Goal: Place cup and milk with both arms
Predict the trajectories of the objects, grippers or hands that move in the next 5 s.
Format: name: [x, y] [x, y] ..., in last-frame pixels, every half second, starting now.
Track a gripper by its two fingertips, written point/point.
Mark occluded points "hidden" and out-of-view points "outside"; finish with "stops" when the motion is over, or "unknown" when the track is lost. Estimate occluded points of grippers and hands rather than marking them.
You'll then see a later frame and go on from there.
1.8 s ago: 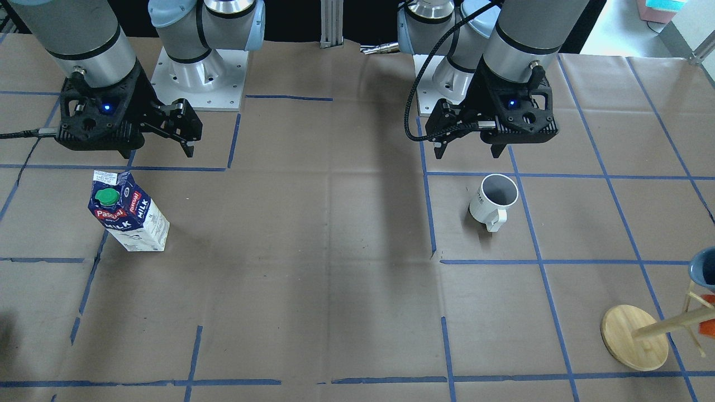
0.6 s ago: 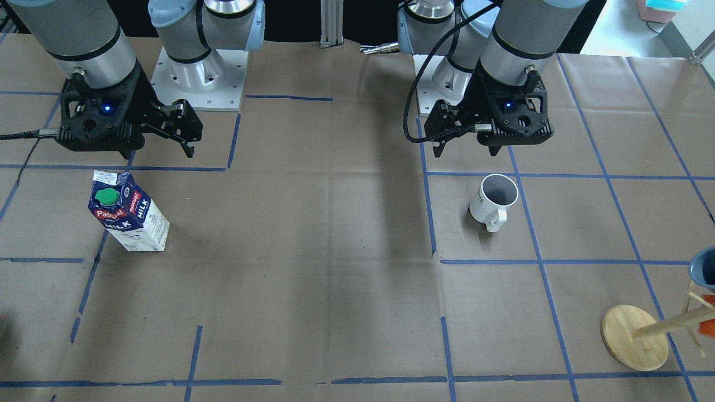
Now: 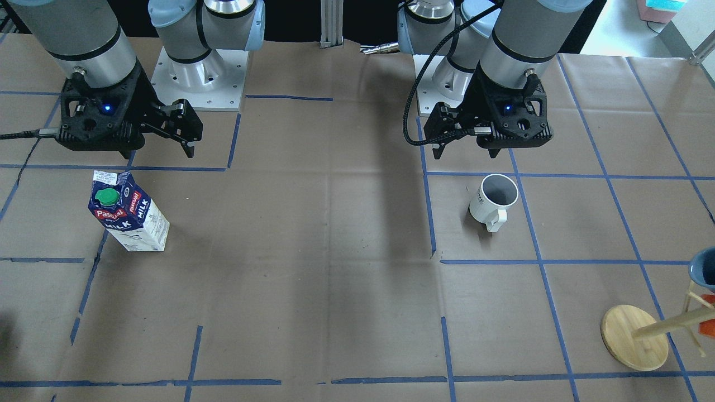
white mug: [493, 201] [493, 201] [493, 201] [493, 201] [493, 201] [493, 201] [493, 201] [490, 203] [481, 212] [472, 220] [436, 260]
robot's left gripper: [489, 154]/[439, 155] [487, 156]/[438, 158] [502, 168]/[459, 173] [514, 181]/[475, 186] [538, 184]/[500, 186] [537, 190]/[500, 190] [530, 189]/[496, 189] [514, 192]/[503, 192] [511, 197]/[509, 197] [482, 221]/[480, 221] [438, 275]/[436, 276]

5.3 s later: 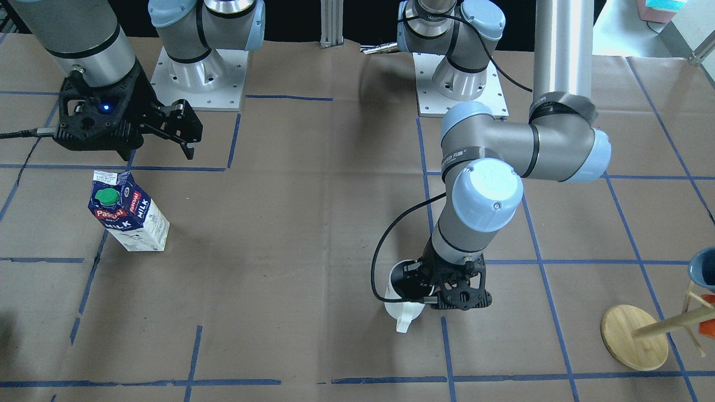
white mug: [406, 295] [378, 311] [351, 328] [347, 333] [350, 335] stops
robot's left gripper: [413, 304]/[411, 304] [377, 320]/[375, 321] [371, 325]/[369, 325] [374, 325]/[371, 325] [391, 324]/[359, 326] [431, 295]/[380, 298] [505, 243]/[445, 243] [522, 200]/[462, 198] [512, 161]/[454, 159] [500, 160]/[447, 159] [500, 157]/[448, 156]
robot's right gripper: [189, 156]/[132, 157] [190, 156]/[133, 157] [190, 156]/[133, 157] [189, 156]/[132, 157] [177, 158]/[119, 159] [115, 161]/[55, 163] [95, 164]/[39, 164] [114, 180]/[63, 179] [125, 190]/[76, 190] [132, 195]/[84, 195] [134, 203]/[88, 203]

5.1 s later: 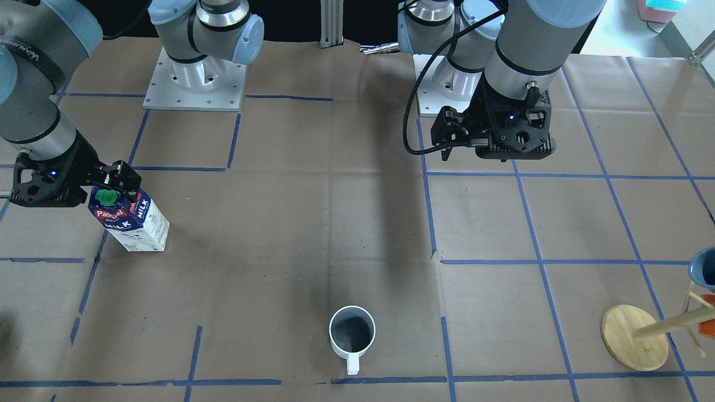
blue and white milk carton with green cap: [130, 213] [120, 216] [111, 220] [117, 229] [186, 267] [261, 308] [294, 336] [298, 346] stops
robot's left gripper: [500, 157]/[448, 157] [498, 162]/[447, 163] [498, 164]/[446, 165] [497, 165]/[446, 165] [496, 165]/[445, 165] [496, 160]/[445, 161] [495, 151]/[443, 151] [477, 143]/[428, 142] [475, 114]/[429, 114] [483, 102]/[437, 102] [495, 105]/[448, 106]
robot's right gripper: [133, 204]/[88, 204] [124, 210]/[95, 210] [109, 213]/[79, 213] [102, 213]/[68, 214] [198, 265]/[163, 266] [280, 308]/[248, 308] [310, 326]/[279, 324] [319, 328]/[271, 326] [294, 289]/[234, 287] [236, 217]/[174, 216] [195, 158]/[137, 156]

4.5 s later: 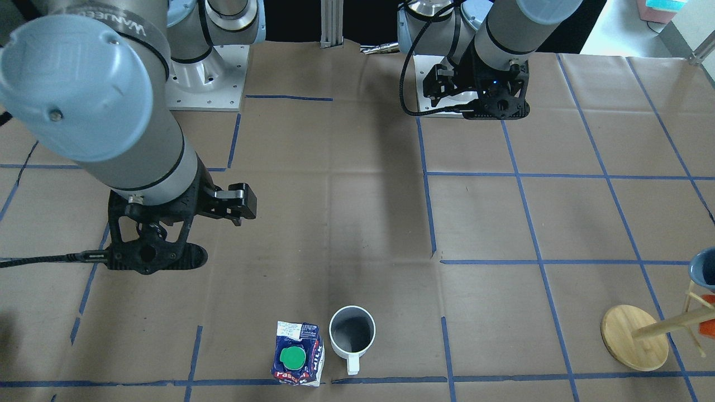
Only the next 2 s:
robot's left gripper: [483, 102]/[436, 102] [495, 105]/[448, 106] [499, 113]/[451, 115] [500, 109]/[452, 110] [501, 106]/[453, 108]
robot's right gripper: [237, 217]/[174, 216] [195, 159]/[137, 157] [190, 145]/[136, 140] [185, 147]/[129, 140] [185, 146]/[129, 140]

